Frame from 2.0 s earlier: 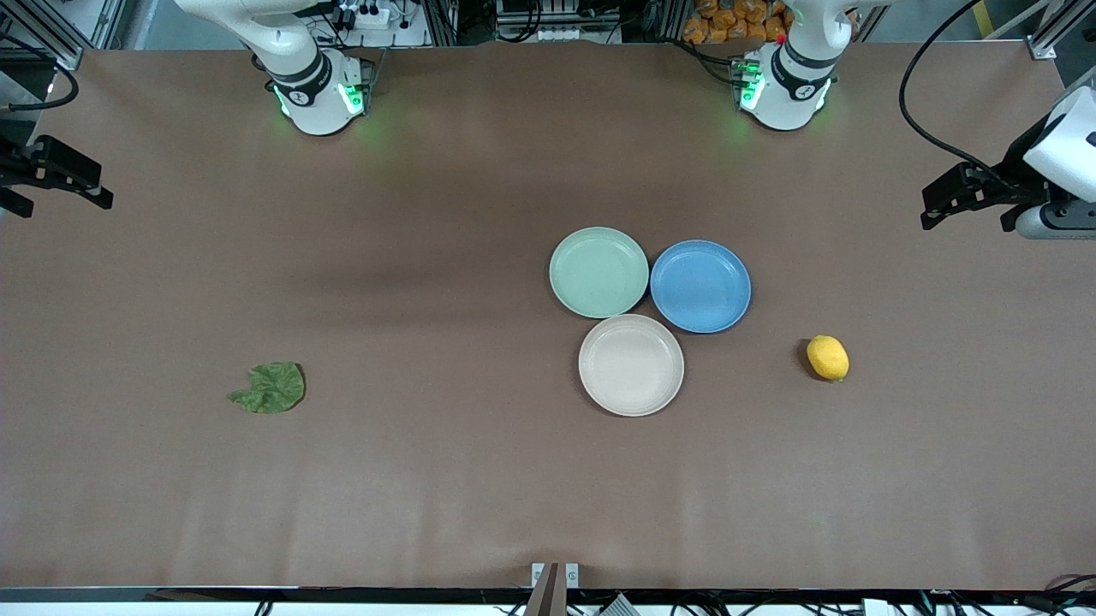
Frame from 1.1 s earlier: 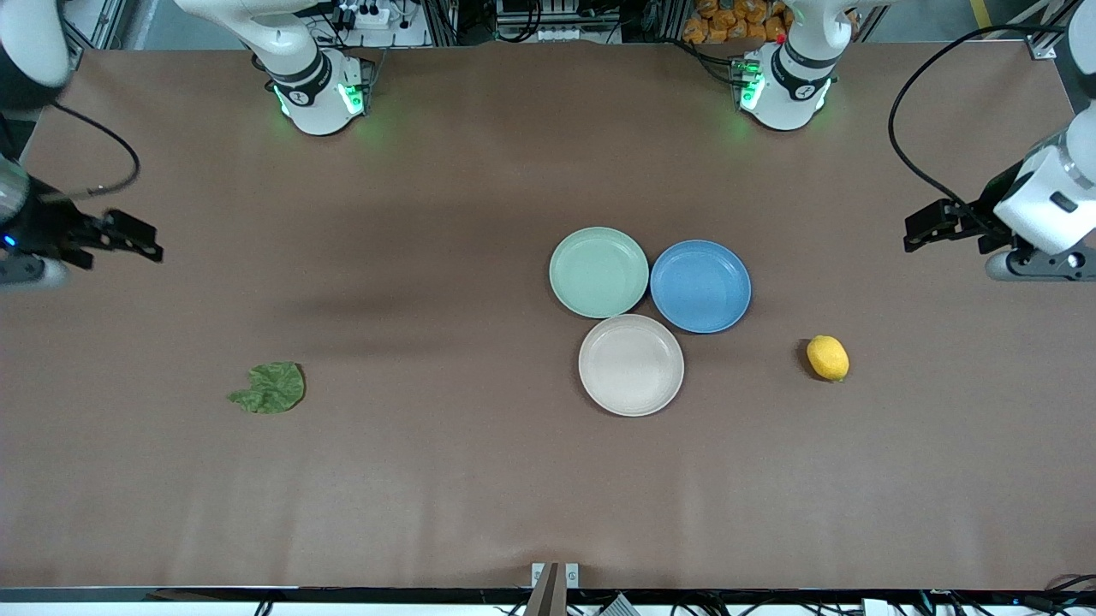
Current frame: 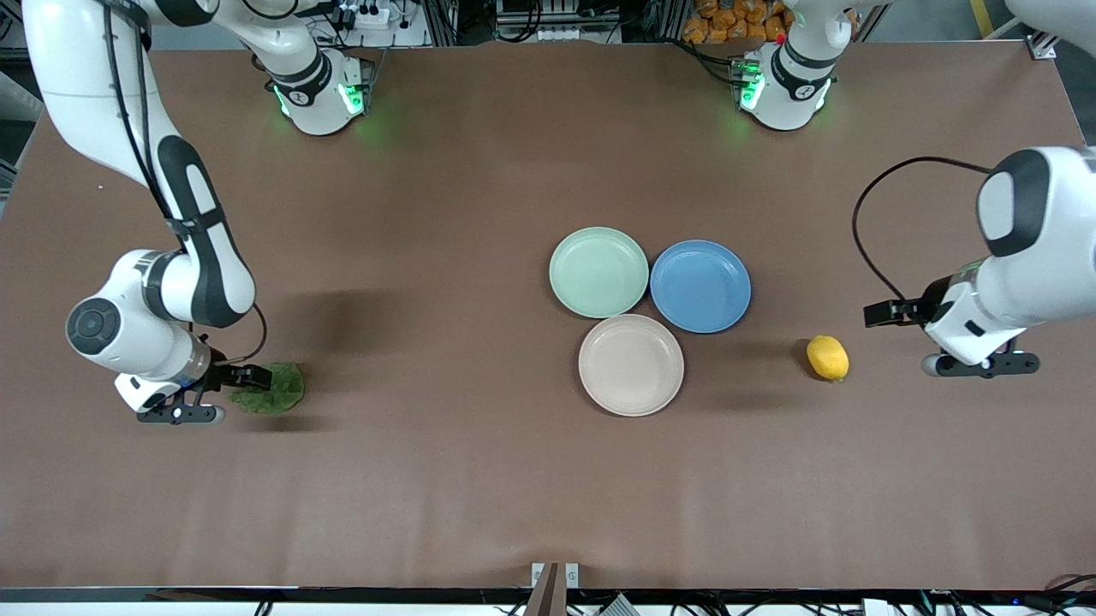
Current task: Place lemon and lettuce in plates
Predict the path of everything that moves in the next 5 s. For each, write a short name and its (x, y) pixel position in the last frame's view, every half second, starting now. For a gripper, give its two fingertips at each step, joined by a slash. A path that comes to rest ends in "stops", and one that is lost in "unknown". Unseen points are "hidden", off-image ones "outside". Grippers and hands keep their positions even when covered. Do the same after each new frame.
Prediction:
green lettuce leaf: (269, 387) (264, 388) (259, 388) (258, 368) (266, 342) (365, 305) (494, 281) (600, 263) (595, 270) stops
yellow lemon: (827, 358) (827, 358) (827, 358) (827, 358) (827, 358) (826, 360) (827, 375) (824, 389) (796, 391) (746, 386) (675, 373)
robot's left gripper: (869, 322)/(925, 320) (836, 326)/(886, 319) (824, 343)/(870, 335) (816, 357)/(860, 347) (809, 364)/(851, 354) (809, 365)/(839, 358) (812, 377)/(842, 369) (804, 396)/(837, 388) (789, 400)/(821, 389) (738, 400)/(769, 388) (651, 382)/(681, 369)
robot's right gripper: (217, 385)/(263, 385) (231, 393)/(272, 393) (248, 398)/(257, 398) (246, 382)/(248, 382) (254, 350)/(256, 351) (353, 310)/(355, 311) (496, 276)/(498, 277) (595, 266)/(598, 267) (577, 268)/(599, 275) (492, 253)/(544, 267) (331, 258)/(394, 267)

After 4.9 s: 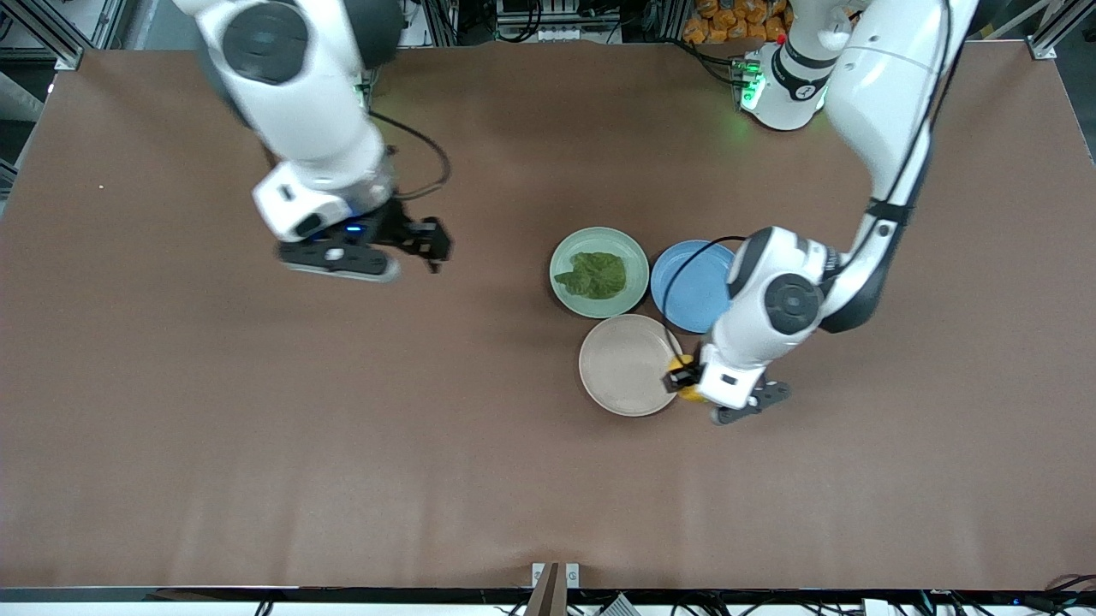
yellow lemon: (685, 376) (646, 363) (658, 367) stops
robot's left gripper: (672, 387)/(702, 375) (626, 372)/(656, 360) (638, 390)/(680, 371) (728, 424)/(765, 395) (775, 412)/(806, 379) (802, 358)/(833, 324) (803, 317)/(836, 285) (830, 292)/(881, 279) (880, 257)/(944, 248) (905, 238)/(974, 229) (921, 215)/(996, 209)
robot's right gripper: (372, 258)/(434, 266) (195, 255)/(265, 258) (87, 265)/(164, 264) (47, 250)/(120, 251) (44, 245)/(115, 244) (36, 227)/(107, 227) (33, 224)/(104, 224) (38, 225)/(109, 225) stops

